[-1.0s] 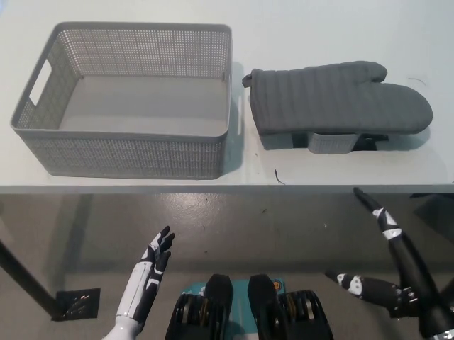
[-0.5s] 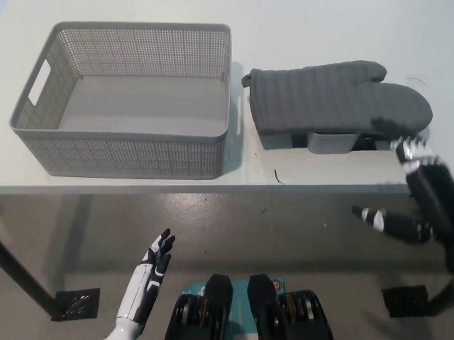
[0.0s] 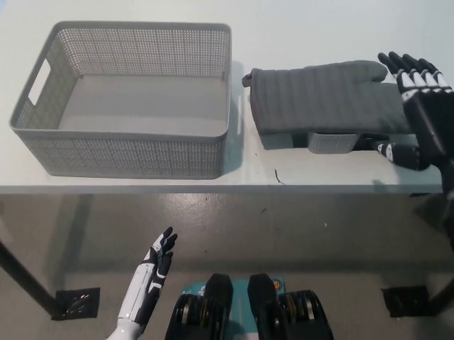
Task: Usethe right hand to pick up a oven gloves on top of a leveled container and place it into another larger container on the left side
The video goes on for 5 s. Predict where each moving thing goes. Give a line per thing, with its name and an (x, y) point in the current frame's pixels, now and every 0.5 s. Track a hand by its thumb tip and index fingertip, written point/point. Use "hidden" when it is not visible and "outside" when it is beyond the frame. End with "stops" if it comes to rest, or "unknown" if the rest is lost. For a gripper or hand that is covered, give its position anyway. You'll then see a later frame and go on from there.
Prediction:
grey quilted oven mitt: (336, 99) (336, 99) (336, 99) (336, 99) (339, 97) (336, 90) (315, 59) (293, 14) (232, 3) (130, 9) (144, 6)
left robot hand: (172, 253)/(171, 227) (170, 258)/(172, 227) (170, 259)/(172, 227) (168, 258)/(170, 227) (165, 259)/(167, 229) (165, 264)/(167, 234) (165, 265)/(168, 235) (164, 265)/(166, 235) (166, 266)/(167, 235) stops
right robot hand: (371, 144)/(379, 55) (374, 147)/(376, 65) (366, 148)/(362, 70) (362, 148)/(352, 79) (369, 135)/(359, 82) (375, 122)/(366, 85) (370, 84)/(355, 40) (360, 25)/(346, 6) (291, 17)/(276, 0) (200, 33)/(183, 0) (163, 30)/(161, 0)

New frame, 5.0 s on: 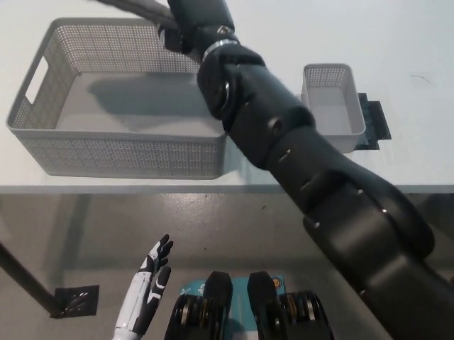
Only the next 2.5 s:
grey quilted oven mitt: (145, 6) (142, 51) (139, 72) stops
right robot hand: (161, 30)/(160, 0) outside outside outside (374, 246)/(422, 147) (319, 292)/(343, 205)

